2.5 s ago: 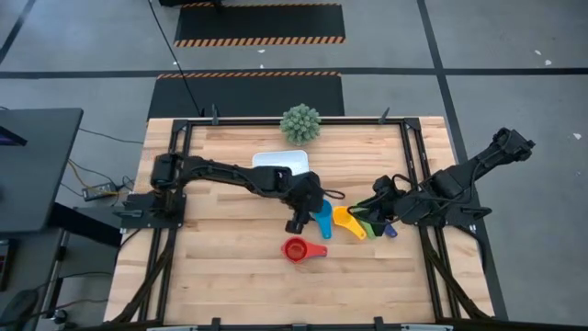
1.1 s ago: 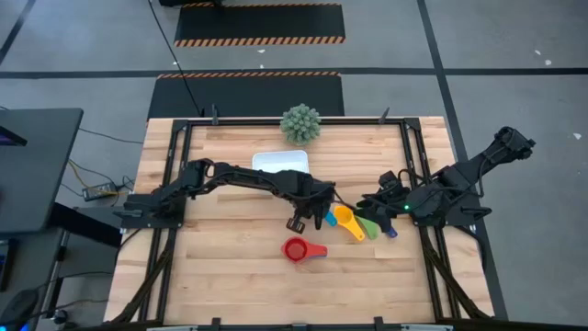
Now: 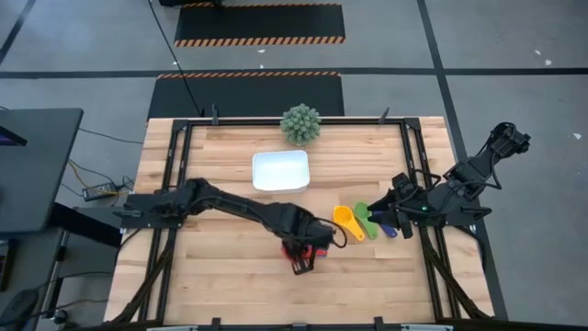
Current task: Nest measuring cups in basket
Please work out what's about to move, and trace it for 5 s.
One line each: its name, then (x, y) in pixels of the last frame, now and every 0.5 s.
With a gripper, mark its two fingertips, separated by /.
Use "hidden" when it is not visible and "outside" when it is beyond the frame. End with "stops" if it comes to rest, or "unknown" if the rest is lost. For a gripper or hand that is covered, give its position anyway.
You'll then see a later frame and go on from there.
robot's left gripper: (298, 250)/(298, 251) (302, 258)/(302, 259) (297, 259)/(299, 265) (311, 253)/(314, 263) (320, 245)/(322, 261) (323, 243)/(323, 258) (336, 239)/(338, 253) (341, 217)/(342, 229) (335, 214)/(334, 225) (336, 217)/(334, 229) (348, 210)/(347, 221)
robot's right gripper: (369, 219)/(368, 209) (368, 220)/(368, 210) (369, 221)/(368, 211) (369, 220)/(368, 211) (367, 218)/(366, 208) (365, 220)/(364, 210) (370, 215)/(369, 206) (377, 193)/(377, 185) (372, 167)/(375, 167) (361, 170)/(367, 176) (369, 168)/(375, 169)

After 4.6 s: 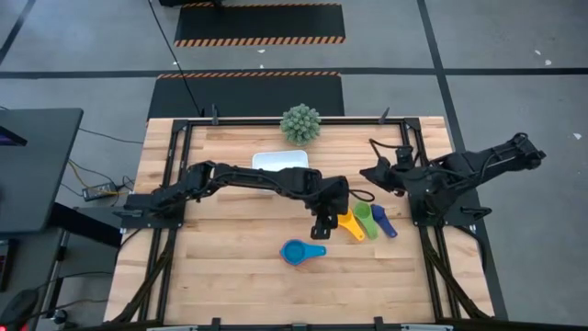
yellow measuring cup: (348, 222) (348, 222) (348, 222) (348, 222) (348, 222) (345, 216) (337, 216) (325, 229) (313, 241) (307, 248) (305, 250)
robot's left gripper: (336, 217)/(334, 228) (350, 207)/(349, 219) (346, 222)/(344, 233) (345, 219)/(343, 231) (341, 220)/(339, 228) (339, 219)/(339, 220) (327, 213)/(327, 213) (313, 237)/(313, 237) (304, 253)/(304, 253) (301, 260)/(302, 261) (300, 260)/(303, 266)
robot's right gripper: (360, 172)/(366, 177) (371, 168)/(376, 168) (387, 169)/(387, 164) (391, 164)/(389, 158) (388, 163)/(386, 158) (388, 162)/(385, 157) (390, 163)/(387, 156) (391, 167)/(387, 159) stops

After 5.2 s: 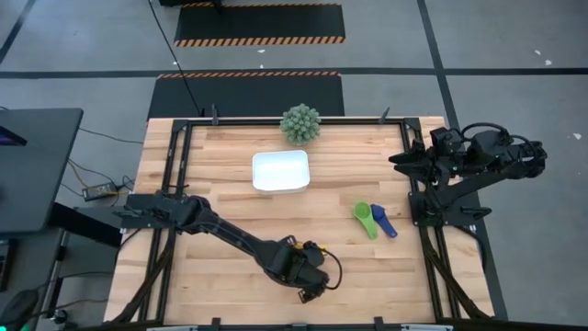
green measuring cup: (365, 219) (365, 219) (365, 219) (365, 219) (365, 219) (365, 219) (365, 219) (365, 219) (363, 215) (350, 220) (324, 241)
robot's left gripper: (304, 263)/(309, 272) (322, 242)/(327, 257) (321, 242)/(324, 258) (330, 241)/(333, 256) (347, 227)/(348, 240) (361, 215)/(361, 227) (359, 213)/(356, 222) (357, 211)/(355, 216) (354, 212)/(354, 213) (339, 216)/(339, 216) (311, 232)/(311, 232)
robot's right gripper: (393, 168)/(388, 161) (390, 169)/(386, 161) (385, 173)/(381, 165) (385, 172)/(381, 164) (394, 164)/(387, 157) (395, 160)/(388, 154) (390, 155)/(384, 150) (384, 152)/(380, 148) (381, 153)/(377, 148) (388, 158)/(383, 151) (392, 161)/(386, 153)

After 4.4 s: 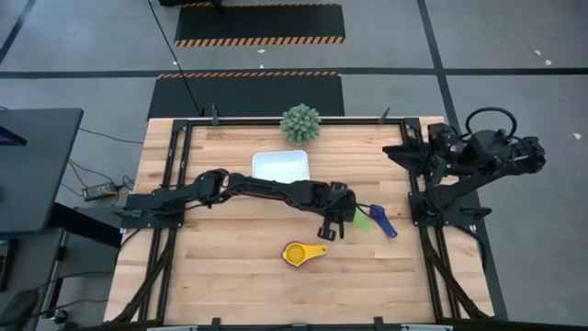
green measuring cup: (355, 215) (329, 237) (310, 249) (305, 248) stops
robot's left gripper: (343, 216)/(343, 216) (319, 225)/(319, 225) (297, 262)/(297, 262) (297, 255)/(297, 255) (298, 257)/(300, 259) (300, 256)/(304, 264) (290, 248)/(291, 253) (273, 241)/(273, 241) (257, 228)/(257, 229) (244, 219)/(245, 219) (240, 212)/(241, 213)
robot's right gripper: (387, 156)/(381, 150) (392, 160)/(386, 152) (392, 165)/(385, 156) (393, 167)/(386, 158) (394, 167)/(386, 158) (368, 199)/(365, 189) (351, 231)/(347, 218) (328, 252)/(325, 236) (313, 259)/(310, 241) (318, 257)/(316, 239) (325, 256)/(322, 239)

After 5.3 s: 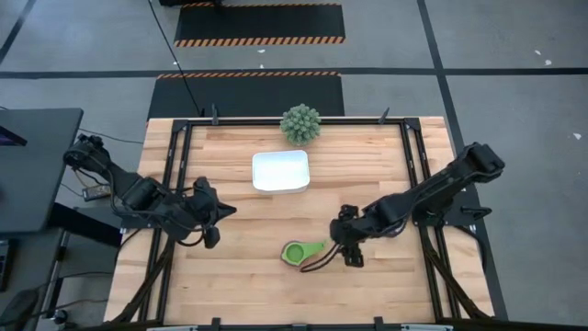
dark blue measuring cup: (383, 220) (383, 220) (383, 220) (383, 219) (382, 217) (380, 215) (373, 223) (356, 246) (333, 251) (310, 256) (307, 258)
robot's left gripper: (237, 210)/(237, 210) (240, 219)/(240, 219) (244, 224)/(244, 224) (244, 226)/(244, 226) (244, 226)/(244, 227) (244, 226)/(244, 227) (245, 227)/(245, 227) (252, 228)/(253, 235) (251, 231)/(251, 240) stops
robot's right gripper: (337, 253)/(336, 235) (371, 226)/(378, 211) (394, 239)/(398, 224) (395, 242)/(394, 229) (394, 240)/(393, 229) (393, 234)/(392, 228) (389, 235)/(389, 234) (372, 257)/(372, 257) (350, 264)/(350, 264) (327, 257)/(326, 257) (323, 251)/(323, 251)

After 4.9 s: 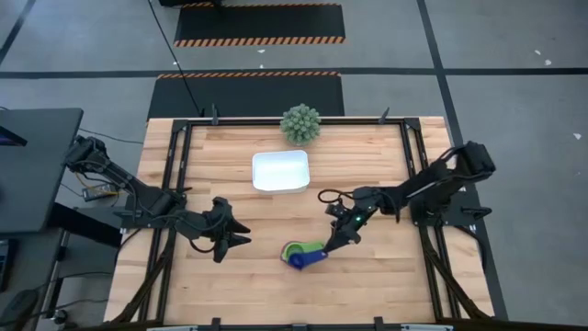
robot's right gripper: (323, 252)/(323, 252) (323, 246)/(323, 246) (322, 246)/(323, 245) (324, 250)/(325, 250) (322, 247)/(323, 247) (323, 242)/(326, 241) (322, 245)/(321, 237) (325, 257)/(321, 243) (318, 258)/(314, 239) (317, 256)/(315, 244) (314, 254)/(313, 246)

